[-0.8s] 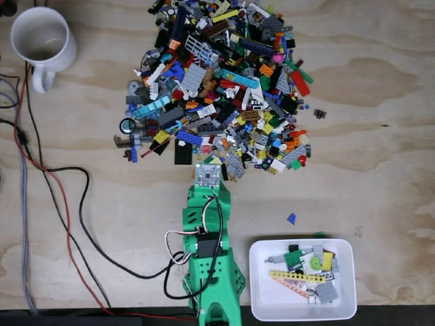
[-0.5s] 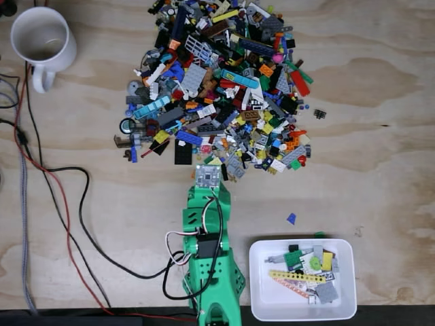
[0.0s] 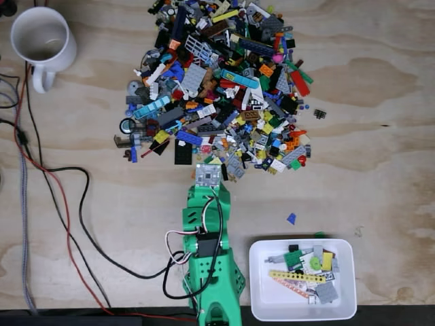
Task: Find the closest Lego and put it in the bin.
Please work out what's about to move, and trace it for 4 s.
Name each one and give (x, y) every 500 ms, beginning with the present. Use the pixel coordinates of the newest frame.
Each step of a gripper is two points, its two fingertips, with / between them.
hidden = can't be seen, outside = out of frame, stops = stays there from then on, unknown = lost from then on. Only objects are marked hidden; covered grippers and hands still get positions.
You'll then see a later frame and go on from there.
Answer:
gripper: (202, 178)/(202, 178) (205, 176)/(211, 182) (214, 167)/(218, 175) (214, 166)/(217, 170) (212, 163)/(213, 164) (233, 154)/(234, 156) (297, 218)/(298, 219) (305, 260)/(306, 267) (308, 220)/(308, 220)

